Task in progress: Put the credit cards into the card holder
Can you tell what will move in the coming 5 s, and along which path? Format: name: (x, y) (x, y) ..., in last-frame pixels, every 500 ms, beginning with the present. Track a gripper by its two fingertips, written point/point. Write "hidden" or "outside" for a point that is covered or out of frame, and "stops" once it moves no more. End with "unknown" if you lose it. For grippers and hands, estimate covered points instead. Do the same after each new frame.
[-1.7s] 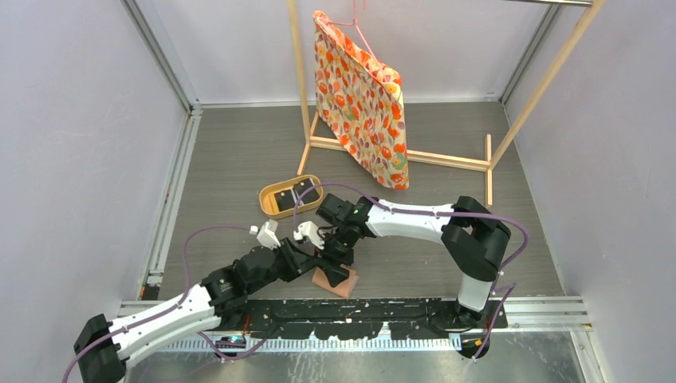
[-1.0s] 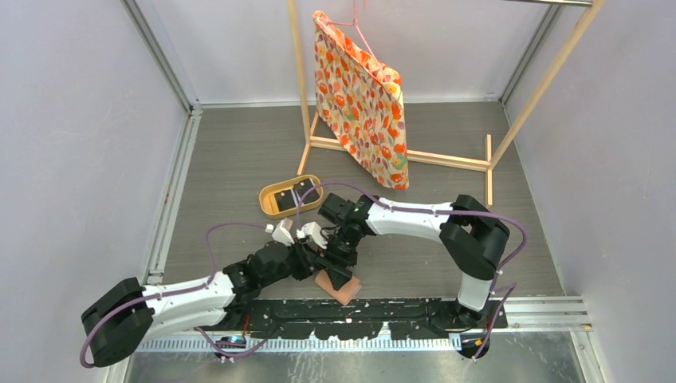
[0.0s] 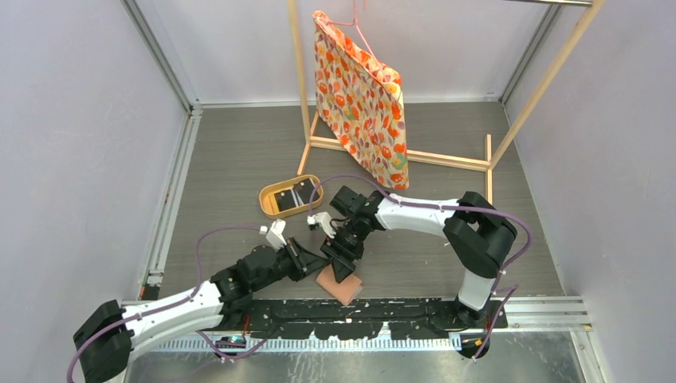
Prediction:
robot's left gripper: (327, 262)/(328, 261) (331, 266)/(332, 265) (334, 269)/(341, 261) (346, 256)/(356, 250) (346, 248)/(355, 260) (358, 260)/(359, 271) (354, 265)/(355, 272) (350, 250)/(350, 250) (321, 238)/(321, 238) stops
robot's right gripper: (338, 280)/(343, 268) (341, 270)/(346, 258) (361, 250)/(362, 241) (380, 271)/(379, 269) (391, 269)/(389, 265) (396, 271)/(393, 267) (397, 273)/(393, 269) (394, 269)/(391, 264) (371, 250)/(371, 247) (346, 243)/(353, 235) (343, 245)/(350, 240)

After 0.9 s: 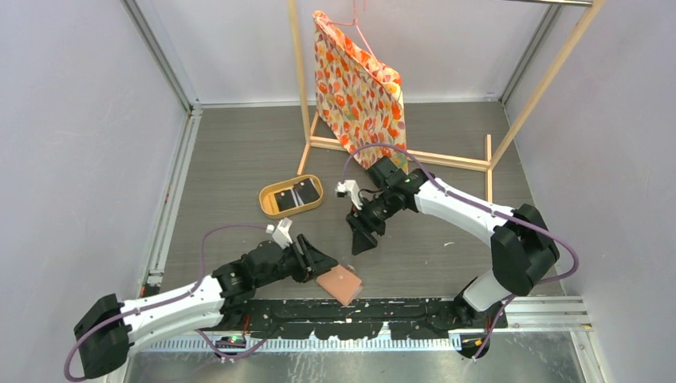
robot's left gripper: (330, 268)/(337, 262) (345, 260)/(353, 252) (343, 242)/(356, 252) (358, 255)/(360, 267) (353, 264)/(355, 274) (356, 262)/(356, 263) (326, 236)/(327, 236) (321, 234)/(321, 234) (325, 236)/(326, 236) (325, 239)/(330, 239) (319, 239)/(327, 238)
robot's right gripper: (354, 252)/(357, 239) (379, 270)/(379, 270) (387, 268)/(385, 265) (396, 271)/(392, 267) (397, 273)/(393, 269) (396, 272)/(393, 268) (378, 253)/(377, 249) (350, 249)/(355, 242) (342, 243)/(349, 237) stops

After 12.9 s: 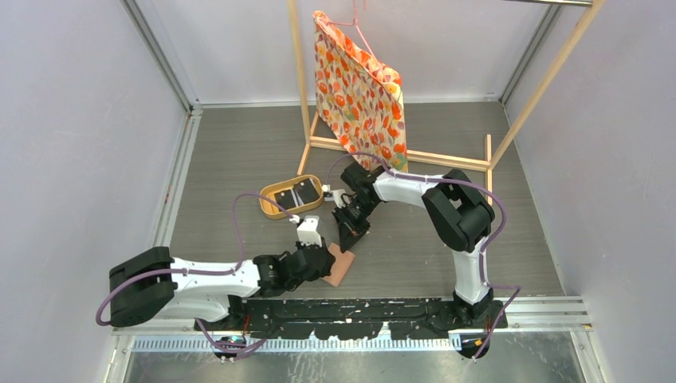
robot's left gripper: (333, 259)/(334, 259) (333, 259)/(334, 259) (335, 262)/(335, 262) (334, 269)/(335, 269) (323, 274)/(326, 275) (300, 266)/(315, 269) (304, 252)/(322, 257) (314, 250)/(322, 252) (320, 250)/(321, 250) (327, 253)/(327, 253) (333, 258)/(333, 258)

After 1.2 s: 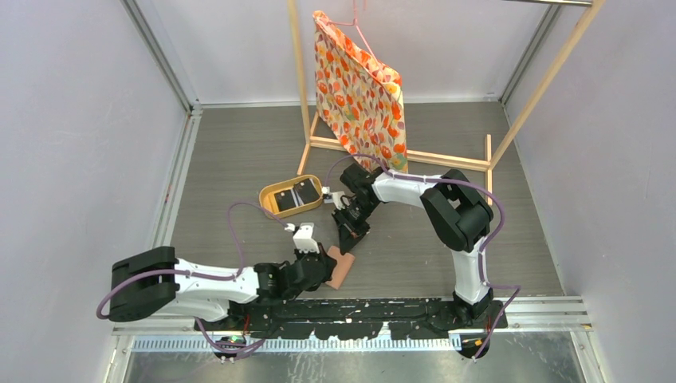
robot's left gripper: (334, 263)/(335, 263) (334, 269)/(335, 269) (314, 273)/(320, 274) (299, 253)/(321, 257) (311, 250)/(325, 254) (316, 249)/(323, 251) (321, 250)/(322, 250) (328, 258)/(329, 258) (333, 258)/(333, 258) stops

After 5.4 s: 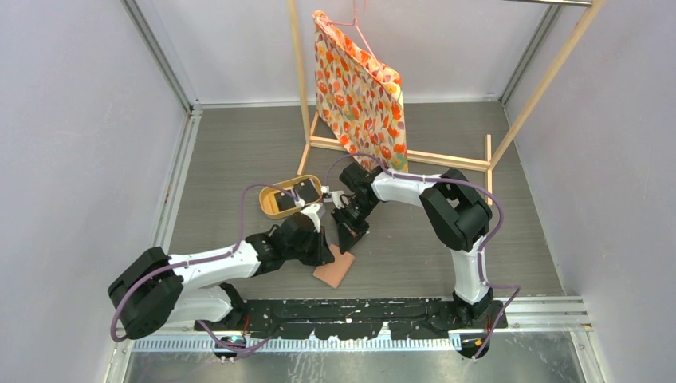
robot's left gripper: (333, 259)/(333, 259) (333, 260)/(334, 261) (332, 260)/(333, 260) (332, 262)/(333, 262) (334, 265)/(334, 265) (331, 270)/(332, 270) (323, 277)/(324, 277) (304, 252)/(323, 255) (301, 253)/(318, 255) (307, 268)/(316, 266) (303, 247)/(313, 247)
robot's right gripper: (344, 251)/(344, 251) (343, 251)/(343, 251) (343, 251)/(343, 251) (343, 251)/(343, 251) (343, 251)/(343, 251) (344, 252)/(344, 252) (343, 252)/(343, 252) (342, 252)/(344, 250) (344, 244)/(348, 233) (351, 252)/(336, 239) (347, 252)/(337, 243)

